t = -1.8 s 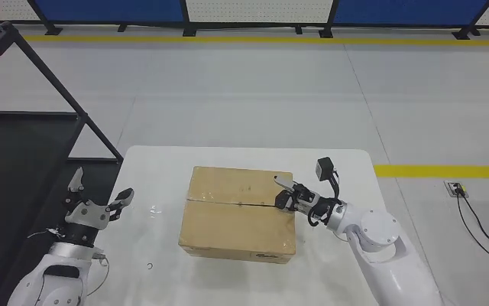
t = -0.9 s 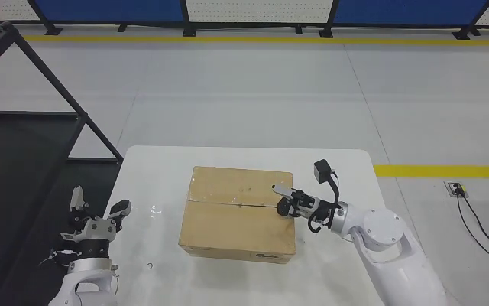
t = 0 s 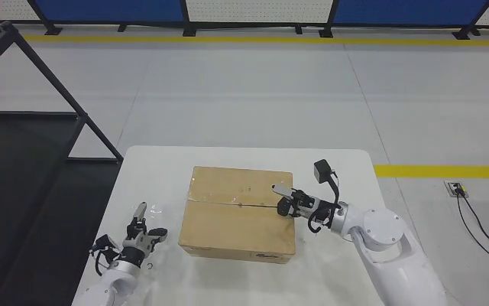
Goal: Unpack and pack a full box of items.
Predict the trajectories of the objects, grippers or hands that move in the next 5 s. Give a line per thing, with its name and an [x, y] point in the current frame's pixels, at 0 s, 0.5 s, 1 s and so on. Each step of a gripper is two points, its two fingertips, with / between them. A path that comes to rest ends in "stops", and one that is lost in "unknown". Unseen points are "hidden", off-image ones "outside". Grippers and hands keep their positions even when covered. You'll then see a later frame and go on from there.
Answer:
clear tape strip: [160, 210] [160, 210] [160, 210] [161, 208] [161, 207] [160, 208] [162, 207] [160, 204] [157, 201] [154, 198] [155, 194]
robot's left gripper: [160, 232]/[141, 202] [166, 232]/[148, 203] [178, 225]/[162, 195] [182, 213]/[164, 184] [175, 206]/[152, 181] [170, 216]/[146, 190] [185, 210]/[165, 183] [176, 200]/[150, 175] [156, 192]/[119, 172] [146, 186]/[103, 169] [143, 179]/[96, 162]

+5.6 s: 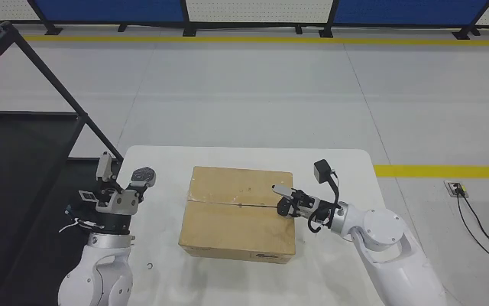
clear tape strip: [155, 188] [169, 186] [182, 185] [196, 184] [210, 187] [223, 192] [229, 197] [232, 202] [234, 207] stops
robot's left gripper: [148, 170]/[102, 154] [164, 168]/[124, 150] [186, 166]/[156, 146] [205, 169]/[185, 148] [224, 174]/[213, 152] [246, 177]/[244, 155] [255, 184]/[258, 164] [258, 188]/[263, 169] [269, 190]/[276, 174] [267, 185]/[270, 174] [193, 178]/[170, 174]

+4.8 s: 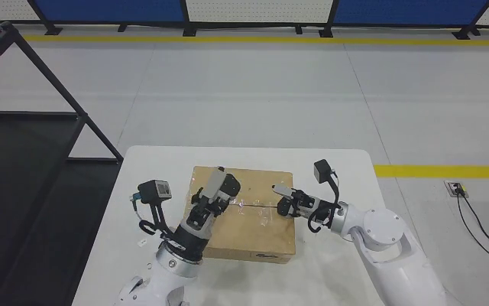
robot's left gripper: [229, 177]/[219, 170] [145, 195]/[113, 189] [137, 222]/[111, 204] [138, 221]/[115, 200] [178, 203]/[171, 179] [194, 202]/[194, 177] [196, 201]/[195, 176] [197, 198]/[194, 173] [196, 195]/[191, 169] stops
robot's right gripper: [274, 186]/[280, 206] [273, 187]/[280, 206] [274, 187]/[284, 205] [274, 188]/[283, 206] [273, 191]/[283, 208] [272, 192]/[282, 208] [271, 195]/[283, 209] [269, 221]/[281, 219] [264, 221]/[278, 213] [260, 233]/[284, 205] [258, 239]/[294, 203]

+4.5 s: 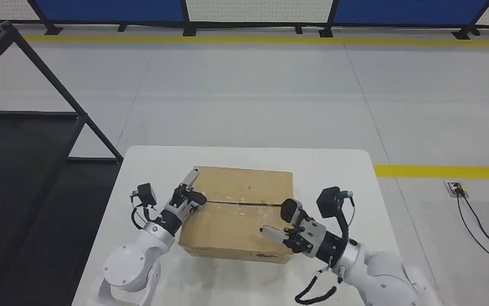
robot's right gripper: [260, 233]/[284, 205] [258, 239]/[294, 203] [265, 238]/[312, 204] [266, 233]/[307, 202] [267, 227]/[306, 197] [270, 226]/[309, 197] [267, 225]/[306, 196] [274, 217]/[320, 194] [268, 214]/[320, 194] [254, 227]/[300, 200] [245, 214]/[261, 208]

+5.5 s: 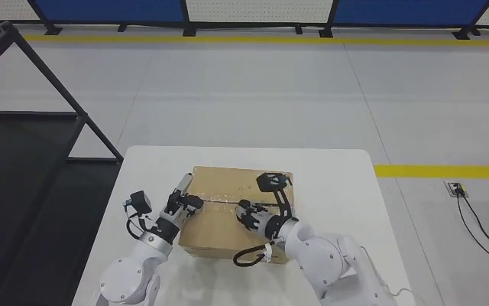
robot's left gripper: [195, 199]/[188, 173] [196, 198]/[188, 172] [197, 196]/[190, 171] [198, 196]/[191, 171] [198, 196]/[192, 170] [199, 195]/[194, 170] [198, 194]/[192, 168] [162, 186]/[141, 163] [147, 195]/[123, 172] [127, 201]/[87, 187] [126, 200]/[86, 187]
robot's right gripper: [235, 208]/[236, 208] [227, 201]/[227, 201] [241, 201]/[241, 201] [266, 200]/[266, 200] [283, 202]/[283, 202] [294, 204]/[294, 204] [295, 203]/[295, 203] [280, 198]/[280, 198] [253, 203]/[253, 203] [217, 194]/[218, 194] [197, 199]/[198, 199]

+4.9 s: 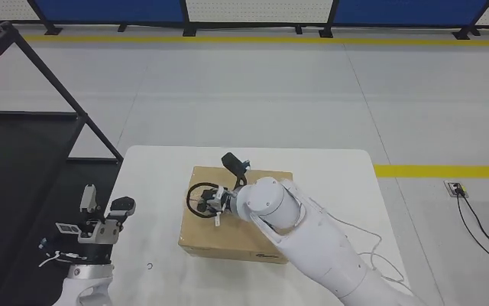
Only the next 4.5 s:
robot's left gripper: [127, 200]/[86, 186] [124, 202]/[82, 188] [123, 204]/[81, 191] [128, 201]/[89, 188] [132, 201]/[95, 186] [134, 200]/[97, 185] [138, 196]/[103, 180] [146, 192]/[114, 174] [152, 185]/[123, 167] [139, 185]/[106, 167]
robot's right gripper: [199, 199]/[199, 199] [189, 198]/[189, 198] [190, 195]/[191, 195] [203, 196]/[204, 196] [223, 195]/[223, 196] [242, 195]/[242, 195] [264, 196]/[265, 197] [286, 199]/[286, 199] [303, 201]/[303, 201] [328, 181]/[323, 202]

